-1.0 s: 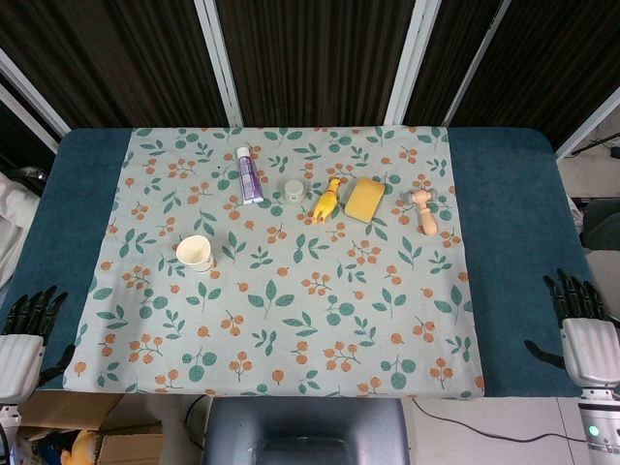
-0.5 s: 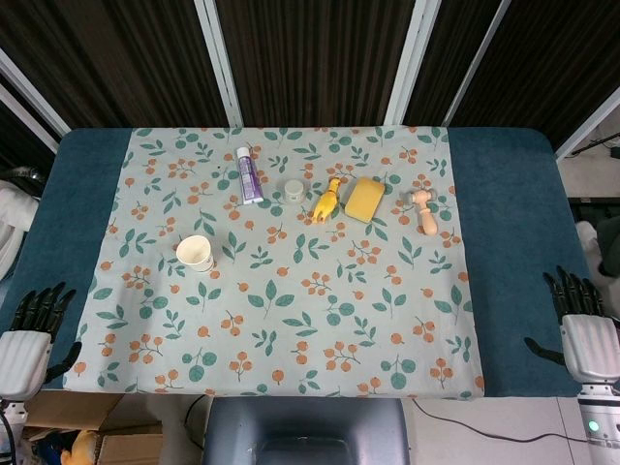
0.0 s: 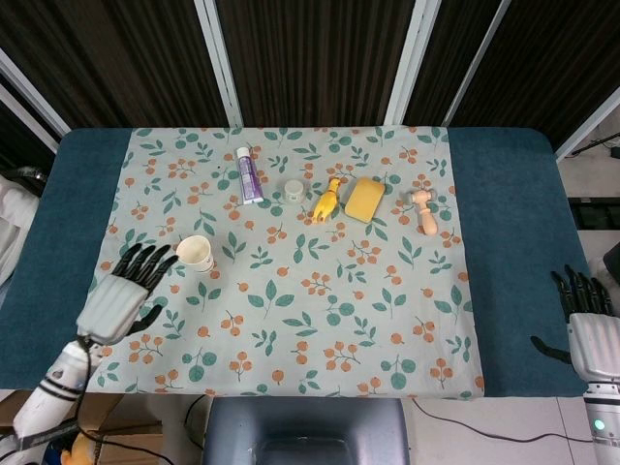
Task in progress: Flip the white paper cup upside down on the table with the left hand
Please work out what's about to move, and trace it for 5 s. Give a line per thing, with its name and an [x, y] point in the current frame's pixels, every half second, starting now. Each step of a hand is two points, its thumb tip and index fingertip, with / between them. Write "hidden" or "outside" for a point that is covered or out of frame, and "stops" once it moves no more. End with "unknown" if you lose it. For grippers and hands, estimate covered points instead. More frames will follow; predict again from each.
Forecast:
white paper cup: [196, 254] [196, 254] hidden hidden hidden [226, 254] [257, 256] [249, 257] [249, 252] hidden hidden
left robot hand: [160, 306]/[177, 257] [221, 286]/[253, 243] [215, 271]/[231, 236] [209, 266]/[218, 237] [210, 266]/[219, 238] [230, 264]/[236, 237] [253, 266]/[257, 239] [247, 274]/[255, 230] [248, 276]/[267, 230] [260, 274]/[276, 228] [261, 269]/[278, 229]

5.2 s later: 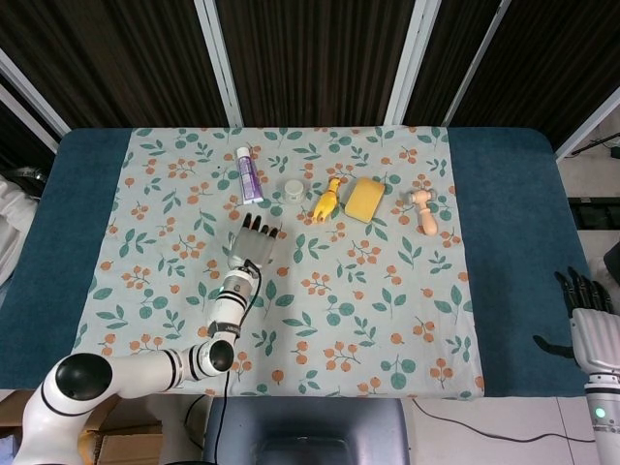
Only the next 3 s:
white paper cup: hidden hidden [270, 242] [248, 243] [244, 256] stops
left robot hand: [259, 266]/[277, 230] [257, 263]/[272, 234] [278, 253]/[283, 226] [252, 248]/[250, 221] [243, 257]/[240, 229] [239, 266]/[229, 215] [183, 294]/[189, 243]
right robot hand: [535, 337]/[556, 272] [533, 338]/[553, 273] [528, 338]/[546, 273] [519, 341]/[534, 276] [518, 342]/[532, 278] [521, 338]/[538, 274] [526, 333]/[543, 268]

